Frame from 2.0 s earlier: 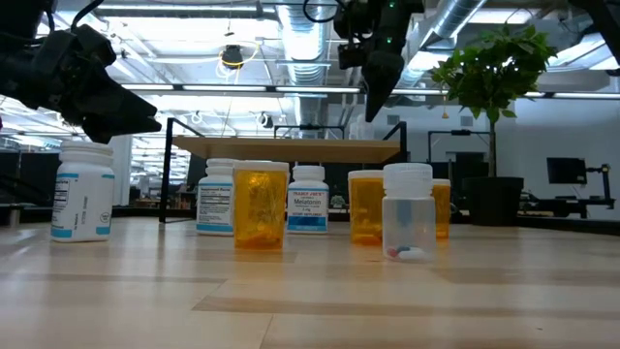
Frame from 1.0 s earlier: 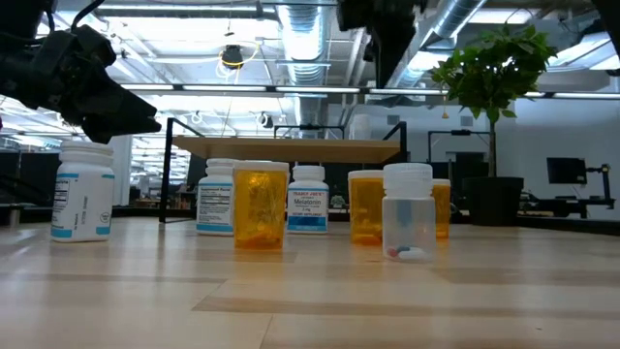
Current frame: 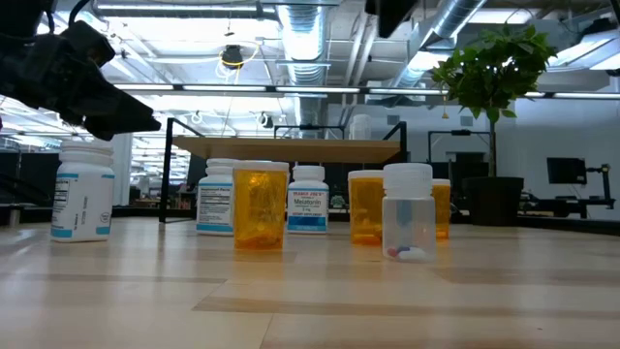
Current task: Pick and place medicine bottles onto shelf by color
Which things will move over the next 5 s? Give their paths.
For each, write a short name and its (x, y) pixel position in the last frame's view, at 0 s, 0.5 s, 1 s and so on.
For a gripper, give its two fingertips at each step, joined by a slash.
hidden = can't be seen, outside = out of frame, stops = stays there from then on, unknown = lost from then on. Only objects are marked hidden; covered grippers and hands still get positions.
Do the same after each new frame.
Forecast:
clear pill bottle with white cap: (409, 212) (409, 212) (409, 212) (409, 212) (409, 212) (420, 213) (434, 213) (448, 213) (448, 213) (436, 197) (405, 158)
robot's right gripper: (393, 5)/(383, 40) (409, 63)/(408, 91) (398, 99)/(399, 118) (389, 119)/(390, 138) (400, 116)/(393, 140) (402, 138)/(392, 157) (408, 204)/(398, 206) (444, 197)/(433, 203) (457, 199)/(446, 205) (433, 196)/(433, 201) (379, 52)/(382, 68)

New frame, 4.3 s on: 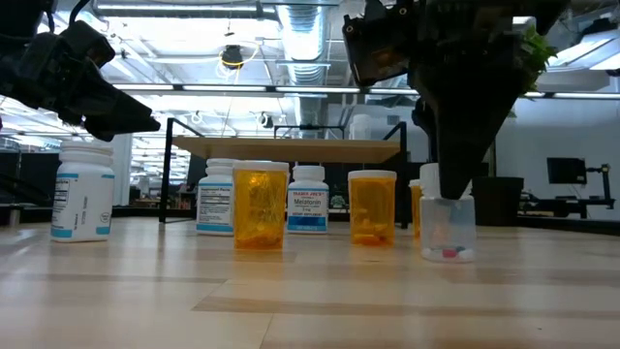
clear pill bottle with white cap: (448, 213) (417, 173) (387, 134) (363, 103) (364, 111) (365, 120) (365, 126) stops
robot's right gripper: (445, 198)/(441, 203) (414, 137)/(417, 147) (356, 50)/(361, 57) (362, 97)/(368, 102) (352, 117)/(359, 122) (362, 119)/(369, 123) (359, 118)/(371, 124) (363, 104)/(375, 111) (366, 60)/(375, 70) (444, 25)/(443, 36) (444, 93)/(448, 101)

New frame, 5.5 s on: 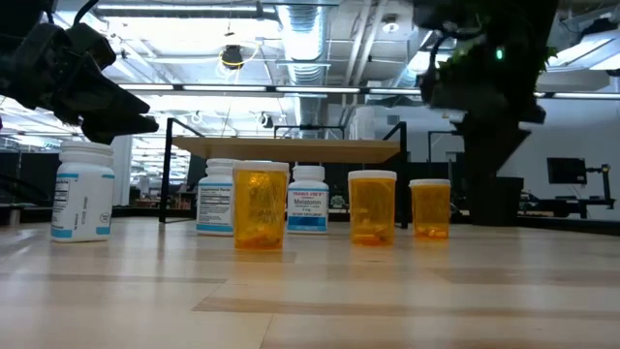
small amber pill bottle: (430, 208) (412, 208) (377, 208) (362, 208) stops
robot's right gripper: (473, 189)/(480, 187) (452, 215)/(460, 210) (383, 203)/(390, 201) (421, 114)/(424, 112) outside/(468, 1) (452, 20)/(456, 23) (416, 91)/(415, 89) (403, 160)/(395, 147) (431, 120)/(423, 124) (370, 99)/(371, 113) (370, 149)/(367, 153)

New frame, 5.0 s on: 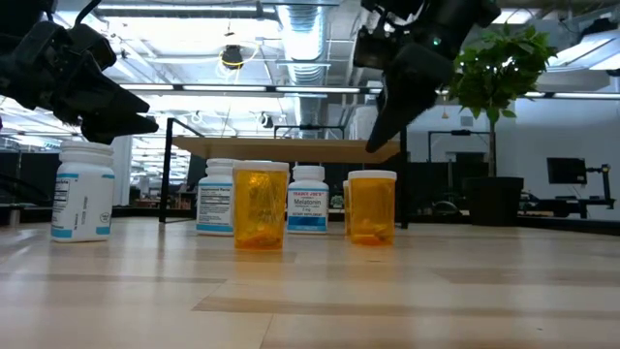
small amber pill bottle: (362, 208) (362, 208) (362, 208) (362, 208) (362, 208) (362, 208) (360, 195) (356, 173) (299, 69) (295, 65) (296, 80)
robot's right gripper: (370, 149)/(367, 153) (356, 140)/(358, 146) (352, 138)/(356, 146) (353, 166)/(357, 167) (358, 198)/(360, 194) (351, 201)/(354, 197) (351, 201)/(354, 197) (347, 165)/(349, 166) (294, 59)/(296, 64) (290, 57)/(295, 56) (295, 51)/(302, 49)

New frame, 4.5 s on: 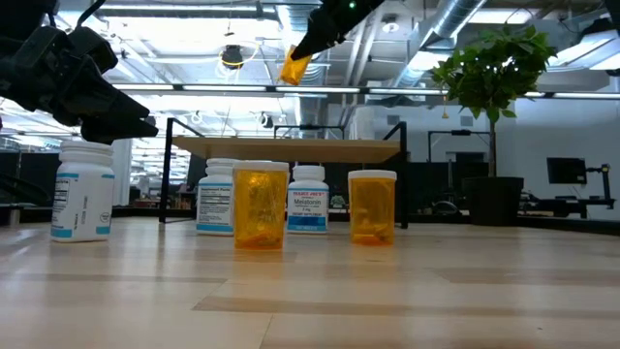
small amber pill bottle: (295, 65) (296, 80) (296, 95) (298, 110) (306, 120) (307, 129) (306, 131) stops
robot's right gripper: (290, 57)/(295, 56) (295, 51)/(302, 49) (272, 84)/(280, 83) (295, 102)/(300, 105) (299, 118)/(304, 121) (298, 123)/(303, 124) (298, 124)/(304, 125) (297, 123)/(302, 124) (293, 121)/(299, 122) (285, 99)/(291, 102) (348, 27)/(345, 50)

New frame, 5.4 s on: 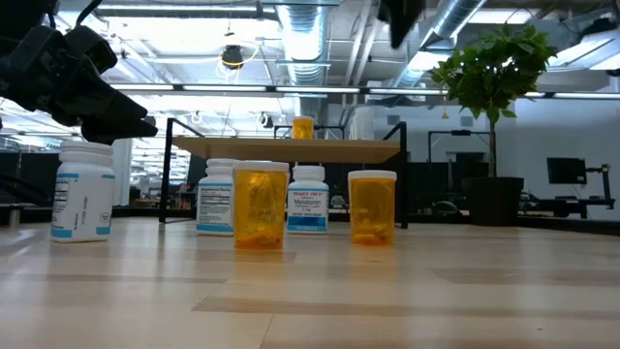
large amber pill bottle: (372, 207) (372, 207) (372, 207) (368, 207) (363, 207) (361, 207) (360, 207) (359, 207) (361, 199) (351, 149) (296, 83)
robot's right gripper: (408, 19)/(395, 49) (390, 54)/(383, 86) (379, 161)/(373, 168) (374, 166)/(368, 173) (365, 178)/(360, 183) (355, 174)/(353, 181) (355, 174)/(350, 180) (356, 205)/(350, 204) (353, 197)/(349, 198) (347, 122)/(338, 129) (288, 76)/(290, 80)

